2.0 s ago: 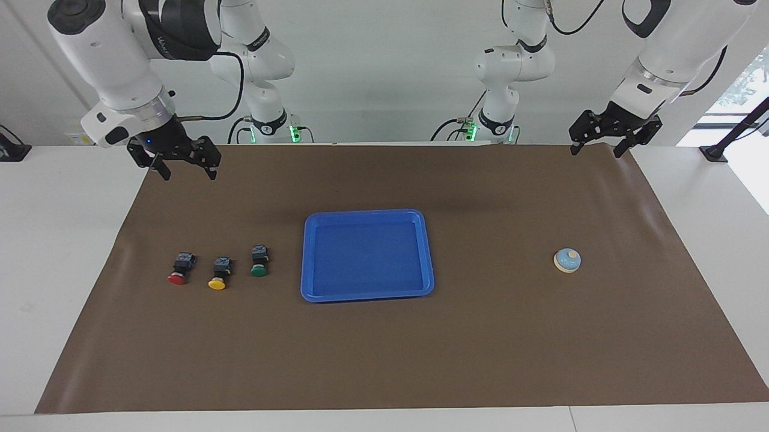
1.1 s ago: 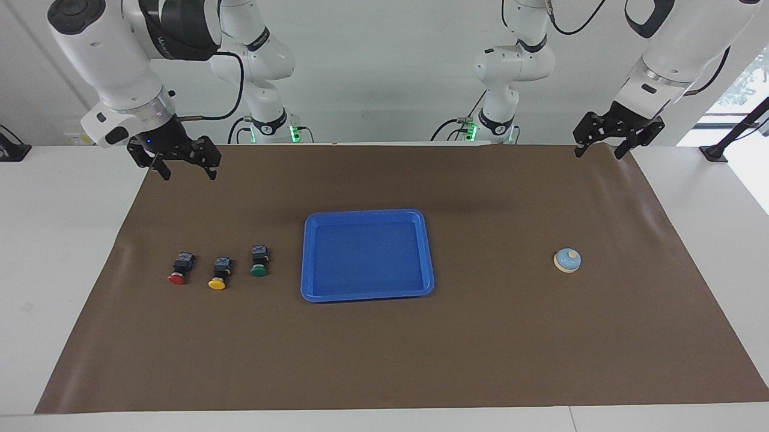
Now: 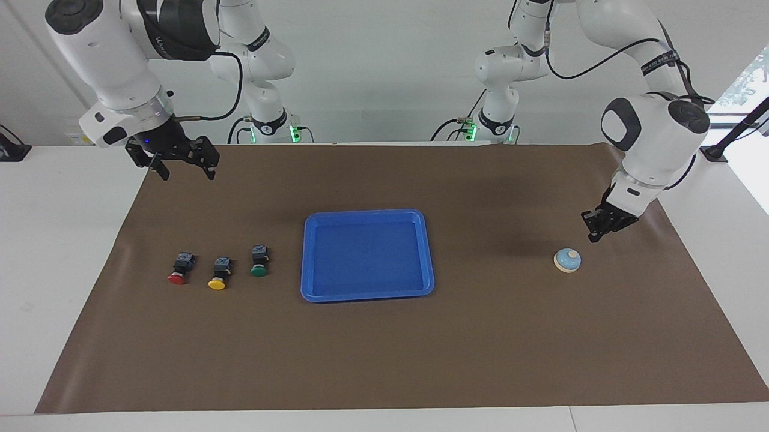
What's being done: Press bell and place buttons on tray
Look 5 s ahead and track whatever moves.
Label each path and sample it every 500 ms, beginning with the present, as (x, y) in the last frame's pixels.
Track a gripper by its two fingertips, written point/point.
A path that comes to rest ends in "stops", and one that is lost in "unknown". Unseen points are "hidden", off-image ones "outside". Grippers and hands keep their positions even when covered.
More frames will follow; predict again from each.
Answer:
red push button: (180, 268) (180, 268) (180, 268) (180, 268) (180, 268) (180, 268) (180, 268) (180, 268) (182, 266) (239, 258) (312, 251)
robot's left gripper: (593, 238)/(594, 238) (580, 247)/(580, 247) (571, 251)/(571, 251) (570, 247)/(583, 246) (582, 202)/(618, 201) (583, 164)/(620, 164) (578, 164)/(615, 165) (570, 162)/(609, 164) stops
robot's right gripper: (167, 176)/(210, 176) (153, 175)/(194, 177) (142, 173)/(183, 177) (126, 183)/(166, 187) (126, 243)/(162, 248) (145, 257)/(180, 259) (155, 261)/(190, 259) (163, 263)/(196, 260) (173, 264)/(188, 262) (230, 253)/(246, 252) (313, 246)/(328, 246)

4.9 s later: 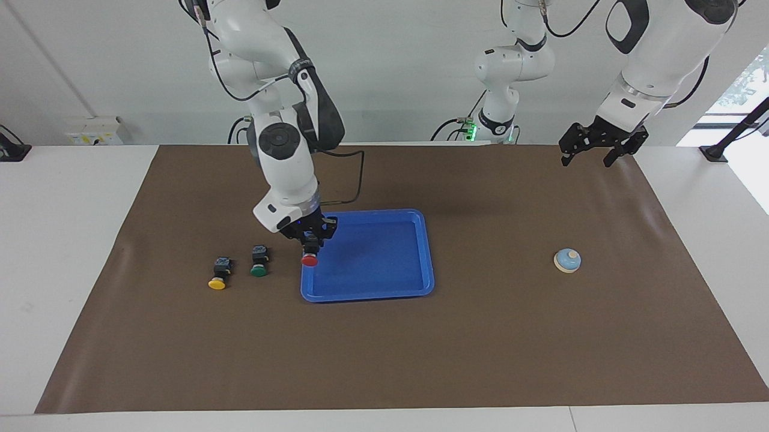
red push button: (310, 250) (320, 255) (327, 252) stops
yellow push button: (220, 272) (220, 272) (220, 272) (220, 272) (220, 272) (220, 272) (219, 272) (217, 272) (236, 266) (311, 251) (356, 248)
robot's right gripper: (306, 244)/(321, 244) (316, 250)/(331, 251) (324, 246)/(338, 246) (309, 242)/(340, 242) (226, 247)/(263, 246) (202, 256)/(237, 256) (198, 265)/(231, 265) (206, 268)/(231, 268) (224, 263)/(239, 262) (305, 246)/(320, 245) (351, 243)/(366, 241)

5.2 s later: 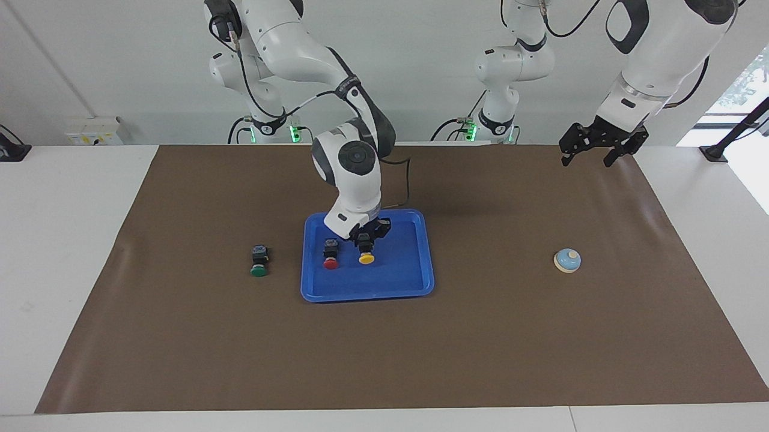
green push button: (260, 260) (260, 260) (260, 260) (260, 260) (260, 260) (259, 260) (258, 260) (280, 254) (344, 242) (379, 247) (391, 249)
robot's right gripper: (356, 244)/(370, 243) (356, 247)/(370, 245) (325, 244)/(359, 243) (241, 250)/(278, 248) (237, 259)/(271, 256) (242, 259)/(273, 259) (252, 259)/(267, 259) (273, 254)/(287, 253) (346, 239)/(361, 238) (382, 247)/(396, 247) (384, 246)/(398, 245)

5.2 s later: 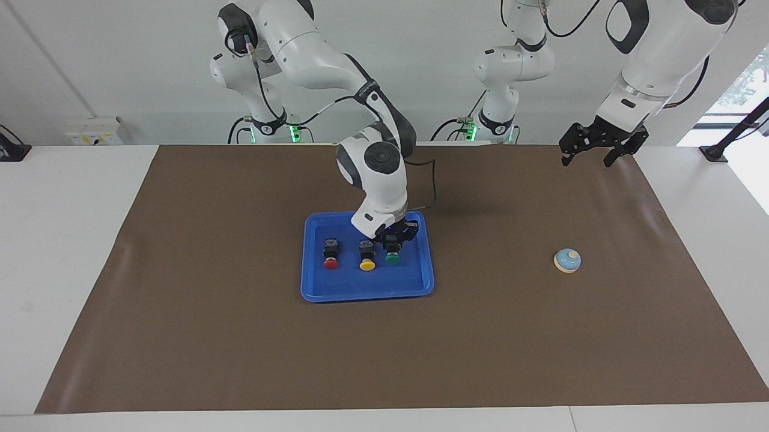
robot's right gripper: (385, 247)/(399, 246) (384, 246)/(402, 245) (369, 237)/(403, 236) (301, 231)/(340, 229) (244, 229)/(283, 223) (206, 196)/(247, 190) (188, 180)/(229, 177) (175, 173)/(217, 171) (170, 158)/(213, 155) stops

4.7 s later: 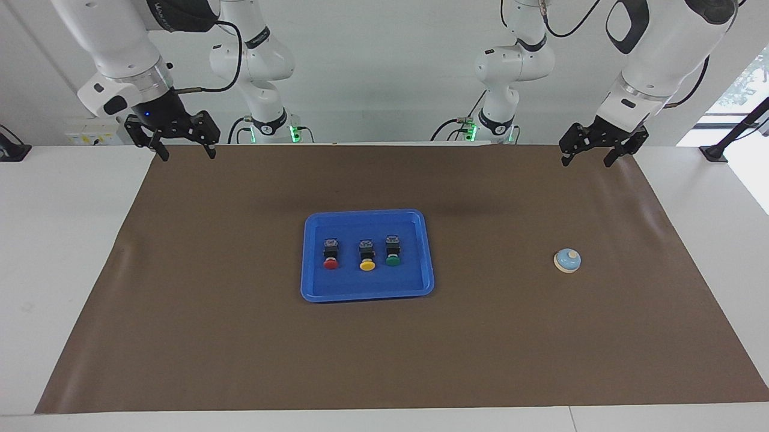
robot's left gripper: (567, 162)/(606, 162) (566, 162)/(594, 162) (584, 180)/(585, 180) (583, 221)/(583, 221) (577, 244)/(578, 244) (577, 255)/(578, 255) (588, 246)/(588, 246) (587, 187)/(619, 187) (571, 169)/(609, 169) (575, 159)/(613, 160) (565, 159)/(604, 160)

